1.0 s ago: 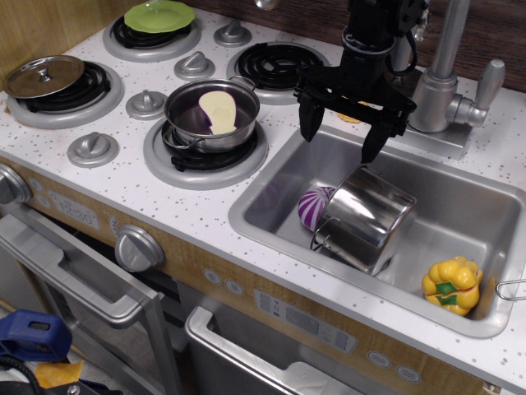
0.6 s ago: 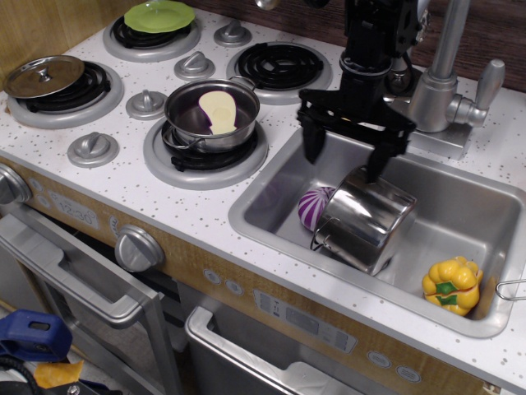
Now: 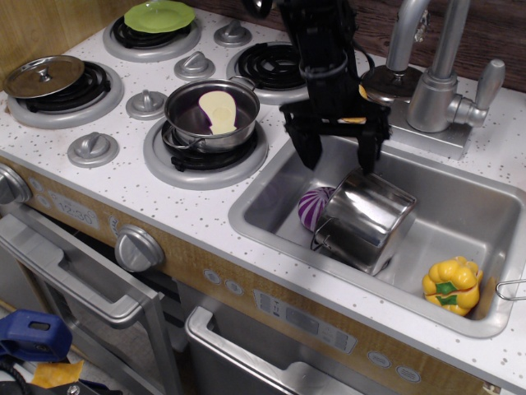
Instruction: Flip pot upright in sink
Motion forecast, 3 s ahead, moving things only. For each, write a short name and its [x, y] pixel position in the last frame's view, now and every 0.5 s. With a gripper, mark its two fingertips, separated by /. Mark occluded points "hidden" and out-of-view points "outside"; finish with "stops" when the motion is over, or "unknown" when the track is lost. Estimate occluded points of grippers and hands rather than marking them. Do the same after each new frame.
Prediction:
stainless steel pot: [365, 221] [365, 221] [364, 221] [363, 224] [324, 211] [342, 216] [348, 218]
purple striped toy onion: [320, 209] [320, 209] [319, 210] [305, 202] [309, 181] [316, 180] [317, 179]
black robot gripper: [311, 168]/[367, 174] [323, 191]/[376, 186] [338, 203]/[403, 193] [384, 205]/[408, 204] [367, 209]/[376, 211] [381, 221]/[400, 221] [367, 221]/[419, 221]

